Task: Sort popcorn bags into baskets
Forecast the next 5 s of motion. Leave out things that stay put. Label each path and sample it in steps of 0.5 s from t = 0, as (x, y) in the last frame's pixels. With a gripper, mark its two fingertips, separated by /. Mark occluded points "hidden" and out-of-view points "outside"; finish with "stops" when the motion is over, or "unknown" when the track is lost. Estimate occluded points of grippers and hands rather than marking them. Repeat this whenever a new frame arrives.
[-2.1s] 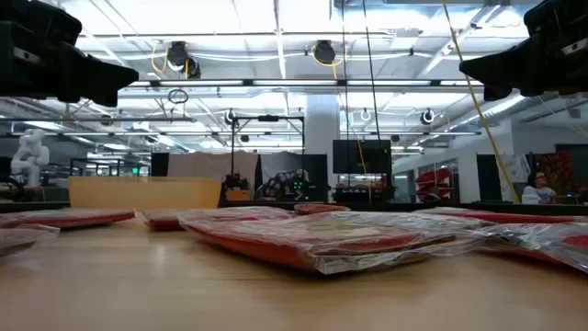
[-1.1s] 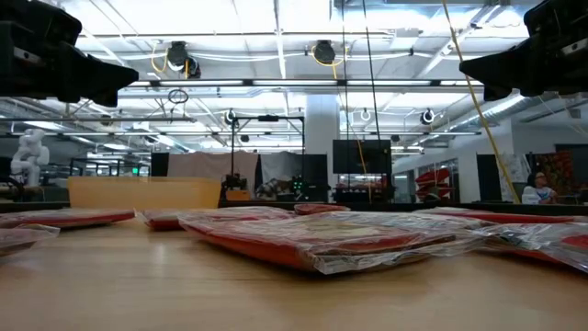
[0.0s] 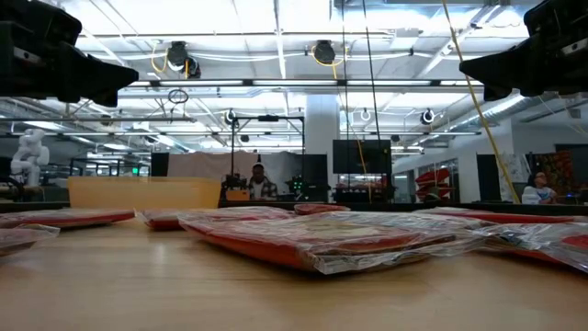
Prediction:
red popcorn bag: (508, 219) (508, 219) (508, 219) (508, 219) (508, 219) (508, 219) (508, 219) (509, 219) (510, 219) (512, 219) (476, 206)
robot's right gripper: (465, 78)/(465, 78) (465, 78)/(465, 78) (465, 78)/(465, 78) (464, 75)/(464, 75) (467, 43)/(467, 43) outside (407, 22)/(407, 22) (423, 128)/(419, 132) (430, 182)/(423, 187) (443, 218)/(432, 221) (439, 220)/(438, 220)

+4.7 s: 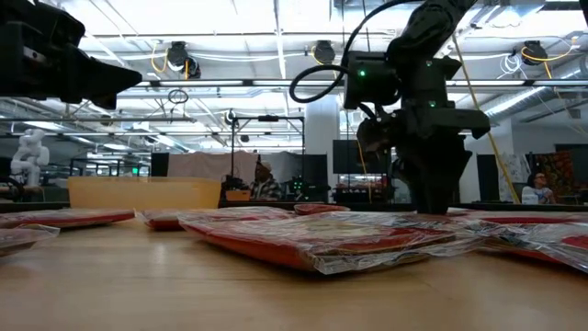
red popcorn bag: (513, 219) (458, 200) (376, 172) (290, 138) (267, 131) (254, 140) (242, 131) (200, 86) (184, 67) (187, 66) (192, 66)
robot's left gripper: (141, 79)/(139, 77) (141, 79)/(139, 77) (151, 76)/(147, 69) (170, 84)/(162, 61) (220, 87)/(221, 68) (258, 122)/(265, 112) (245, 113)/(245, 111) (191, 63)/(190, 60) (180, 47)/(178, 44) (181, 46)/(179, 42) (187, 58)/(183, 40)
robot's right gripper: (444, 220)/(434, 223) (421, 204)/(420, 205) (341, 113)/(341, 113) (293, 85)/(293, 85) (278, 66)/(278, 66) (264, 86)/(264, 86) (277, 66)/(280, 68) (280, 67)/(290, 80) (216, 75)/(228, 91) (203, 66)/(204, 67) (213, 69)/(213, 70)

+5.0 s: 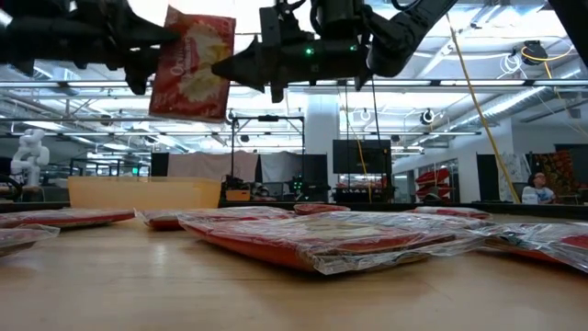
red popcorn bag: (192, 66) (198, 61) (187, 56) (174, 95) (162, 133) (150, 149) (139, 165) (134, 173) (130, 178) (127, 183) hidden
robot's left gripper: (187, 58)/(183, 40) (194, 72)/(193, 61) (180, 62)/(180, 60) (148, 104)/(150, 103) (159, 130)/(161, 129) (134, 153)/(136, 153) (134, 164)/(137, 164) (132, 165)/(135, 164) (126, 172)/(132, 172) (114, 171)/(123, 171) (120, 145)/(127, 145)
robot's right gripper: (213, 69)/(213, 70) (217, 62)/(217, 63) (233, 75)/(238, 79) (281, 100)/(285, 104) (309, 104)/(312, 109) (309, 103)/(312, 107) (309, 104)/(312, 107) (309, 103)/(312, 108) (310, 105)/(312, 108) (311, 111)/(313, 112) (312, 112)/(315, 115)

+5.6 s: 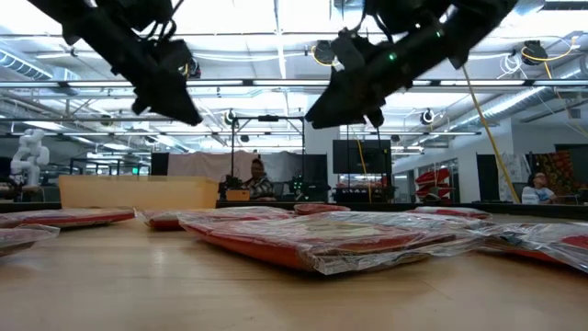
red popcorn bag: (211, 220) (211, 220) (211, 220) (234, 209) (252, 197) (261, 184) (275, 178) (289, 137) (290, 64) (286, 15) (260, 19)
robot's left gripper: (199, 123)/(203, 120) (173, 148)/(168, 142) (164, 210)/(159, 212) (171, 216)/(169, 217) (214, 161)/(214, 161) (222, 143)/(221, 143) (233, 131)/(233, 132) (205, 89)/(209, 90) (204, 67)/(207, 55) (248, 15)/outside (263, 9)/(263, 7)
robot's right gripper: (307, 119)/(314, 125) (306, 141)/(311, 146) (290, 143)/(294, 147) (281, 128)/(284, 130) (270, 100)/(277, 106) (281, 137)/(289, 147) (278, 162)/(280, 164) (310, 126)/(310, 127) (297, 49)/(297, 50) outside/(297, 1) (287, 11)/(287, 13)

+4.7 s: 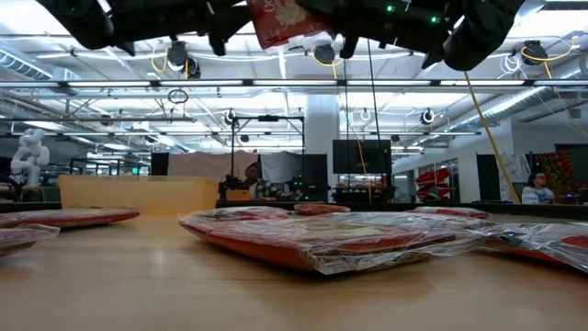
red popcorn bag: (286, 4) (242, 30) (214, 74) (196, 130) (184, 167) (182, 178) (182, 184) hidden hidden hidden hidden
robot's left gripper: (263, 7)/outside (244, 18)/(244, 16) (193, 103)/(194, 102) (185, 149)/(186, 148) (180, 169)/(182, 168) (171, 176)/(180, 172) (169, 175)/(181, 171) (168, 155)/(180, 150) (155, 165)/(166, 164) (137, 178)/(150, 181) (118, 197)/(131, 202)
robot's right gripper: outside/(293, 0) (289, 29)/(292, 34) (294, 85)/(302, 91) (294, 89)/(302, 95) (297, 99)/(305, 104) (297, 101)/(305, 105) (297, 102)/(306, 107) (298, 104)/(306, 109) (298, 104)/(307, 110) (302, 111)/(311, 117) (306, 121)/(314, 123)

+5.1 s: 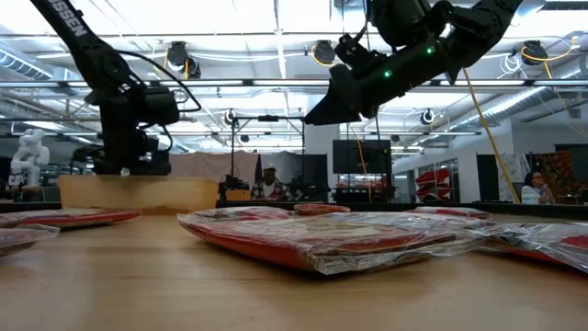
robot's left gripper: (120, 197)/(134, 201) (127, 198)/(128, 198) (127, 199)/(127, 199) (140, 195)/(142, 196) (138, 189)/(139, 190) (129, 199)/(130, 199) (136, 202)/(136, 203) (134, 201)/(134, 201) (170, 167)/(170, 167) (214, 127)/(215, 127) (216, 125)/(220, 125)
robot's right gripper: (306, 121)/(314, 123) (304, 119)/(311, 120) (303, 116)/(310, 119) (303, 117)/(311, 120) (306, 122)/(313, 124) (305, 121)/(312, 122) (301, 112)/(308, 115) (300, 110)/(307, 114) (307, 118)/(315, 119) (316, 169)/(322, 165) (314, 211)/(317, 203)

